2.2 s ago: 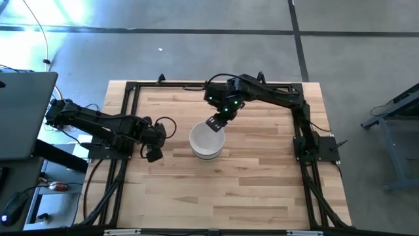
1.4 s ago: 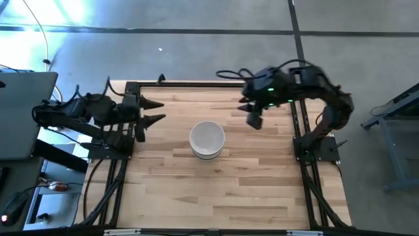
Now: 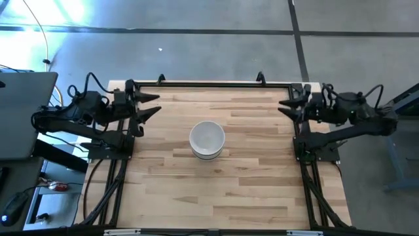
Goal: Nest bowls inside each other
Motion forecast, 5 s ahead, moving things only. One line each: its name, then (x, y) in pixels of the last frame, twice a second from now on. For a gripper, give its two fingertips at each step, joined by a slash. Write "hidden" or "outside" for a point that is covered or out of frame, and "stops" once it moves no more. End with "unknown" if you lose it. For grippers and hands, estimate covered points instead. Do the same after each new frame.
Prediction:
robot's left gripper: (160, 96)/(162, 106) (170, 113)/(170, 122) (168, 121)/(166, 130) (168, 126)/(167, 134) (167, 130)/(166, 138) (166, 132)/(165, 139) (166, 131)/(165, 139) (168, 134)/(167, 142) stops
robot's right gripper: (277, 108)/(278, 102) (269, 122)/(269, 117) (268, 127)/(267, 122) (266, 132)/(266, 127) (263, 137)/(262, 133) (268, 132)/(268, 129) (266, 131)/(267, 128) (264, 132)/(264, 128) (264, 130)/(264, 127) (263, 133)/(264, 130) (264, 140)/(263, 137)

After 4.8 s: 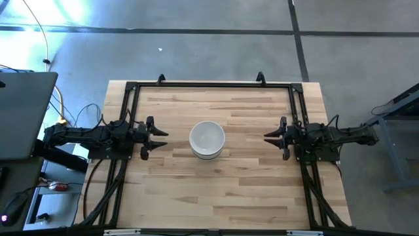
robot's left gripper: (169, 136)/(168, 143) (169, 133)/(168, 140) (168, 130)/(168, 137) (168, 132)/(168, 140) (168, 127)/(168, 134) (168, 131)/(168, 138) stops

